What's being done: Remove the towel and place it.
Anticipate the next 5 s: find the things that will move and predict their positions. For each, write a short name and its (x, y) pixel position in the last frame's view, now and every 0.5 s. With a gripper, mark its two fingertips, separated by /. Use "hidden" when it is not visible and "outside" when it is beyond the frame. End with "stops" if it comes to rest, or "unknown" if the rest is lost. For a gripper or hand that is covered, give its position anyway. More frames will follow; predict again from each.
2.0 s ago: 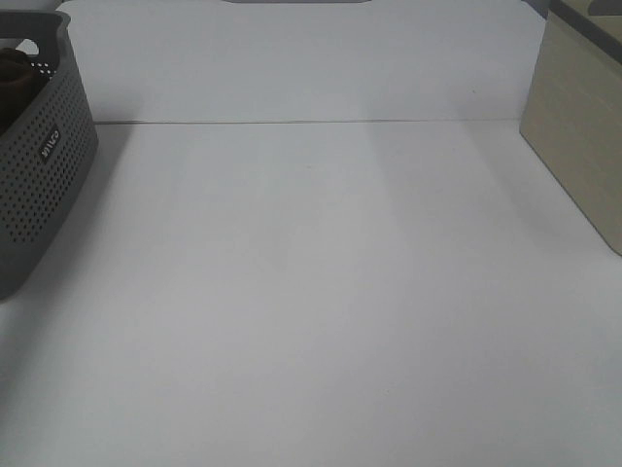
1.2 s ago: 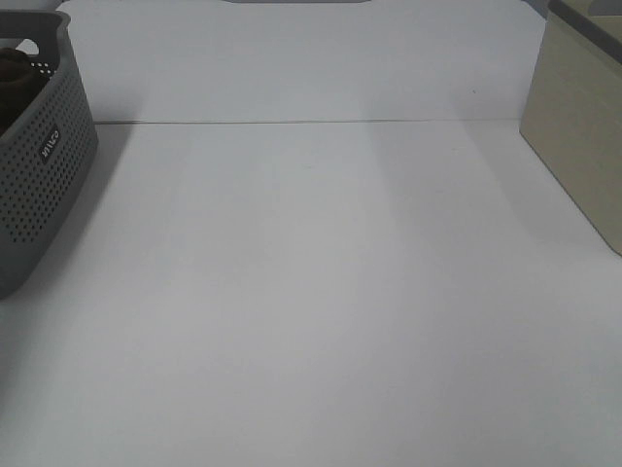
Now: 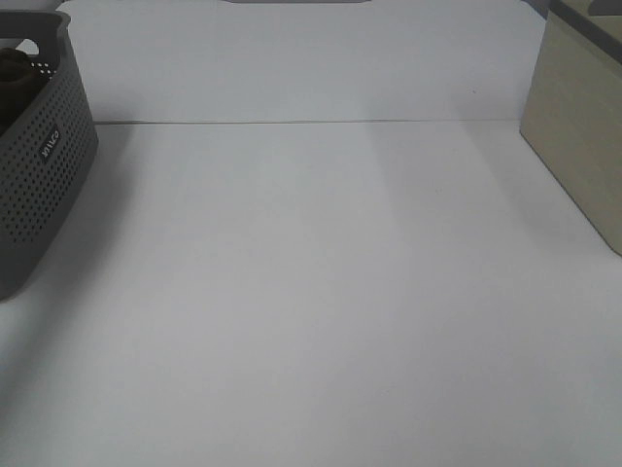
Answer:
brown towel: (14, 95) (14, 83) (27, 76) (86, 75) (145, 83) (164, 79) (175, 81) (189, 77) (203, 73) (228, 61) (290, 96)
right gripper: outside outside outside (499, 115)/(546, 56) (454, 48)/(488, 4) (303, 63)/(338, 11) (285, 85)/(323, 27) (303, 77)/(328, 36) (321, 69)/(333, 46) (365, 31)/(369, 21) outside

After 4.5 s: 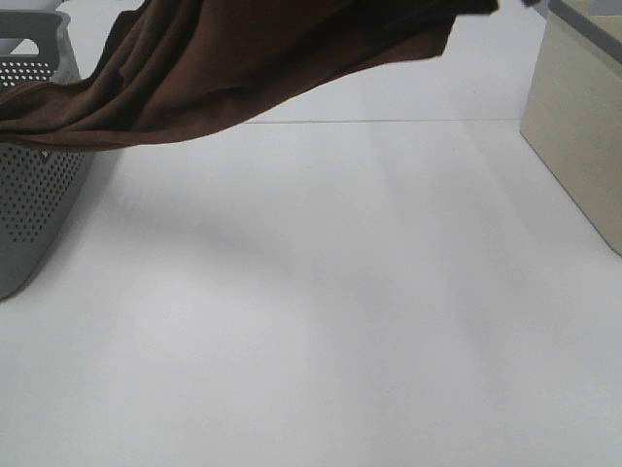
brown towel: (224, 58) (290, 97) (290, 86) (307, 77) (309, 85) (296, 81) (286, 67) (309, 79) (317, 83) (310, 79) (268, 85)

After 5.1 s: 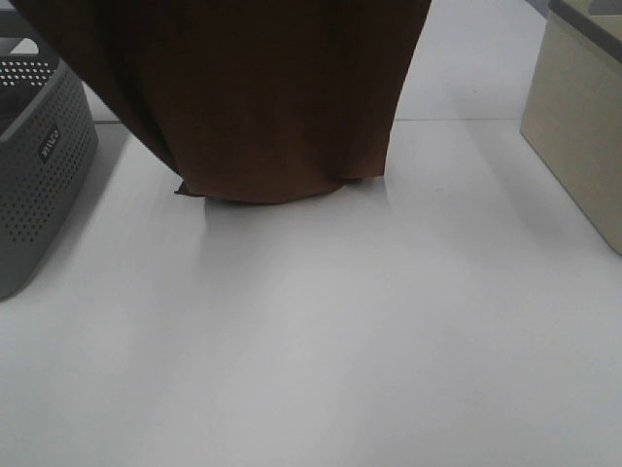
brown towel: (255, 88) (245, 115) (245, 124) (262, 125) (274, 119) (283, 111) (288, 97) (293, 81) (295, 71) (288, 73) (281, 75)

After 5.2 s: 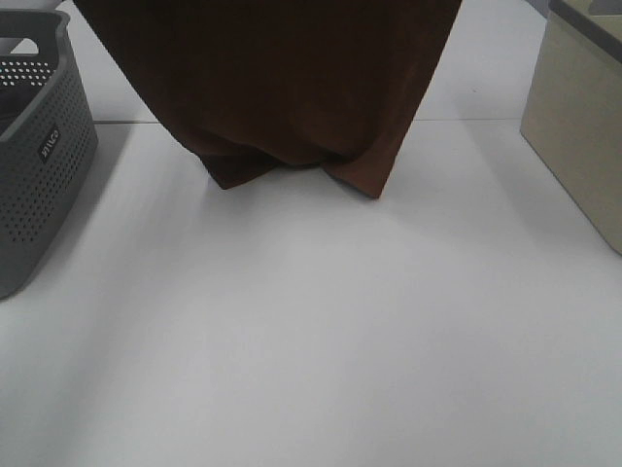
brown towel: (278, 76) (287, 151) (297, 226) (307, 295) (318, 329) (319, 335) stops

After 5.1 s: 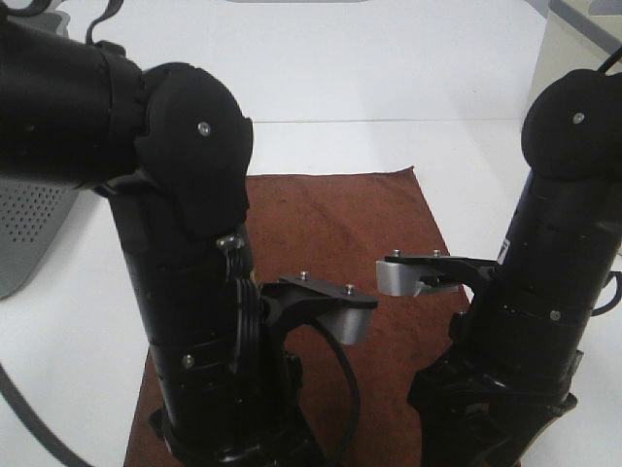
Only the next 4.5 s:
left gripper: outside outside outside (153, 172)/(218, 167) (150, 187)/(213, 183) (139, 195)/(201, 190) (138, 197)/(200, 191) (143, 197)/(205, 190) (148, 198)/(209, 190) (162, 200)/(221, 192)
right gripper: outside outside outside (488, 132)/(441, 122) (462, 155)/(422, 146) (464, 172)/(419, 161) (465, 180)/(415, 168) (460, 177)/(408, 167) (450, 177)/(396, 171) (430, 180)/(375, 177)

